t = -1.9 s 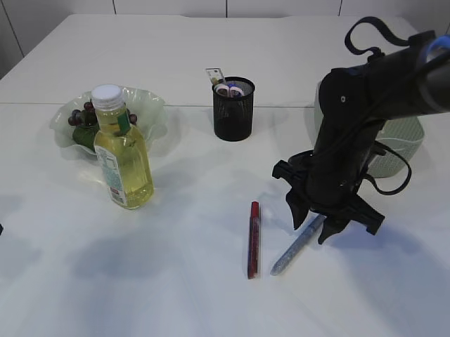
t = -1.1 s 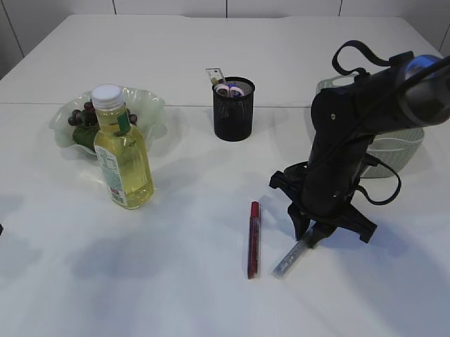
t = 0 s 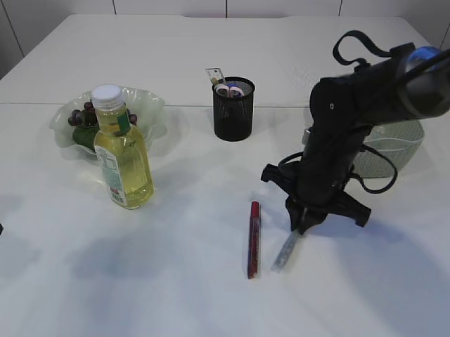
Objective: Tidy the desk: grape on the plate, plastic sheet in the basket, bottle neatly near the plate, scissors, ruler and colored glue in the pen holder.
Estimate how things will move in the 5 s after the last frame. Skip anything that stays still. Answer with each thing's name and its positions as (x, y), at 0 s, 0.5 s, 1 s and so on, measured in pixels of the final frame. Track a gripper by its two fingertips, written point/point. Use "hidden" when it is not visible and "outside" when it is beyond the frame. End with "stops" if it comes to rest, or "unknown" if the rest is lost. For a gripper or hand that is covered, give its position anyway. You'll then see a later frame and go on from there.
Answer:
silver glitter glue pen: (291, 239) (251, 134) (254, 46) (250, 39) (250, 48) (244, 65) (238, 83) (231, 102) stops
black robot gripper: (293, 230)/(302, 234) (247, 127)/(255, 130) (253, 37)/(258, 42) (249, 28)/(253, 33) (247, 35)/(248, 42) (249, 29)/(254, 35) (254, 18)/(264, 23) (258, 7)/(273, 10) (287, 61)/(305, 62) (267, 147)/(294, 144) (256, 193)/(286, 194)

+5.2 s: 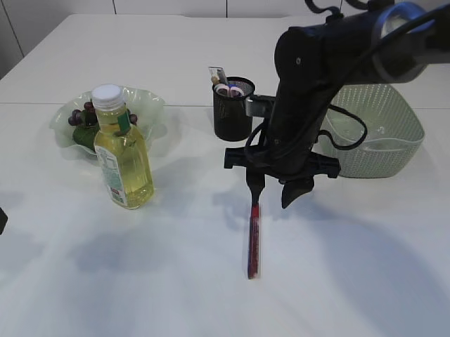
red glitter glue pen: (253, 240) (253, 240) (254, 240) (256, 240) (242, 242) (239, 172) (243, 120) (247, 68) (252, 30) (251, 49) (243, 81)
black robot gripper: (255, 204)/(284, 208) (244, 219)/(272, 222) (244, 222)/(267, 225) (252, 225)/(265, 226) (238, 227)/(250, 228) (233, 161)/(246, 164) (239, 105)/(249, 109) (245, 49)/(253, 53) (250, 9)/(255, 15) (247, 24)/(250, 31) (240, 33)/(242, 41)

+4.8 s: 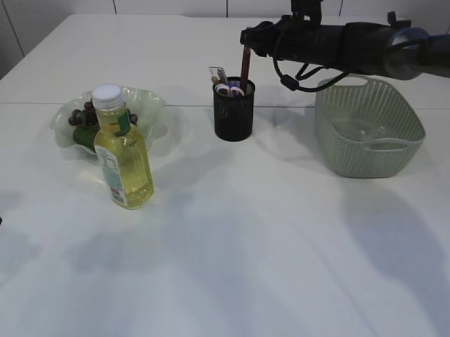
red glitter glue pen: (245, 67) (240, 100) stops
black robot gripper: (241, 36)/(244, 43) (240, 32)/(242, 39) (285, 74)/(305, 74) outside outside outside outside outside outside outside outside

